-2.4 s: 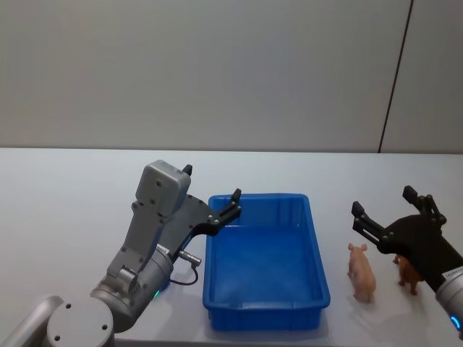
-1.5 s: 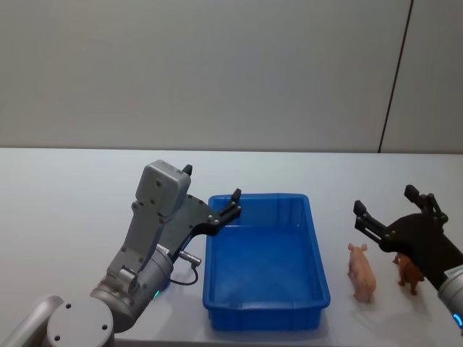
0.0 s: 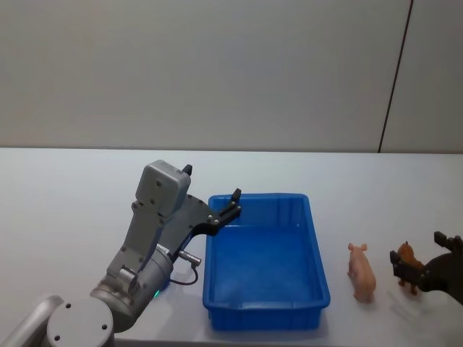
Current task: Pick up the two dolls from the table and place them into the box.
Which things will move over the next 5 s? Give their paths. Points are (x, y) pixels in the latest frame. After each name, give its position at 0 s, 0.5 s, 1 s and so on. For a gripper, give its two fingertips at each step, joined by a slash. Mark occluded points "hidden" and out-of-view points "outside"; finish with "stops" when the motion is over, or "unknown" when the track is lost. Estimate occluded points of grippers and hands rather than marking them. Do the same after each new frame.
brown toy horse: (409, 267) (409, 267) (410, 264) (410, 249) (386, 210) (338, 210) (289, 253) (268, 281) stops
robot's right gripper: (391, 259)/(432, 240) (388, 275)/(428, 256) (398, 273)/(421, 263) (403, 256)/(421, 248) (378, 217)/(396, 209) (325, 212)/(342, 202) (288, 236)/(311, 220) (282, 241)/(320, 216) (316, 244)/(354, 221) (339, 262)/(377, 240) (345, 286)/(383, 264)

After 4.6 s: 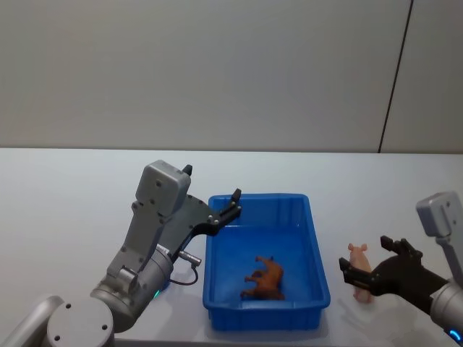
brown toy horse: (266, 280) (266, 280) (266, 280) (266, 280) (266, 280) (266, 280) (263, 281) (248, 285) stops
pink toy pig: (361, 273) (361, 273) (361, 272) (356, 266) (336, 244) (316, 223) (295, 229) (290, 271) stops
robot's left gripper: (187, 168)/(233, 190) (187, 168)/(233, 190) (187, 168)/(233, 190) (187, 168)/(233, 190) (187, 168)/(233, 190) (187, 168)/(233, 190) (187, 168)/(233, 190) (187, 168)/(233, 190) (187, 168)/(233, 190) (183, 172)/(230, 195) (149, 200)/(197, 219)
robot's right gripper: (341, 266)/(379, 244) (346, 289)/(383, 267) (347, 296)/(375, 280) (355, 283)/(370, 276) (356, 250)/(371, 244) (324, 229)/(339, 220) (284, 244)/(304, 229) (276, 243)/(313, 217) (307, 225)/(345, 200) (323, 219)/(361, 195) (328, 217)/(365, 193)

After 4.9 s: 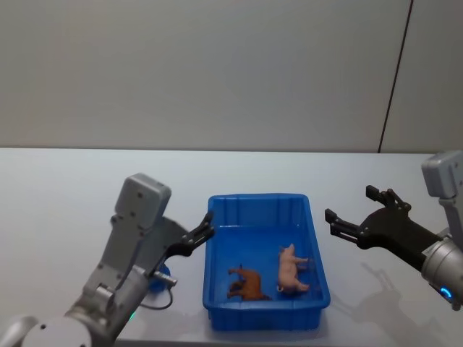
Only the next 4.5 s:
round blue toy: (156, 276) (156, 276) (156, 276) (156, 276) (156, 276) (156, 276) (159, 273) (167, 233) (213, 208) (245, 241)
robot's left gripper: (156, 194)/(203, 214) (131, 226)/(178, 245) (131, 246)/(174, 265) (132, 257)/(171, 277) (131, 256)/(168, 277) (146, 260)/(171, 277) (155, 261)/(171, 273) (166, 222)/(180, 233) (208, 195)/(225, 211) (232, 182)/(261, 214)

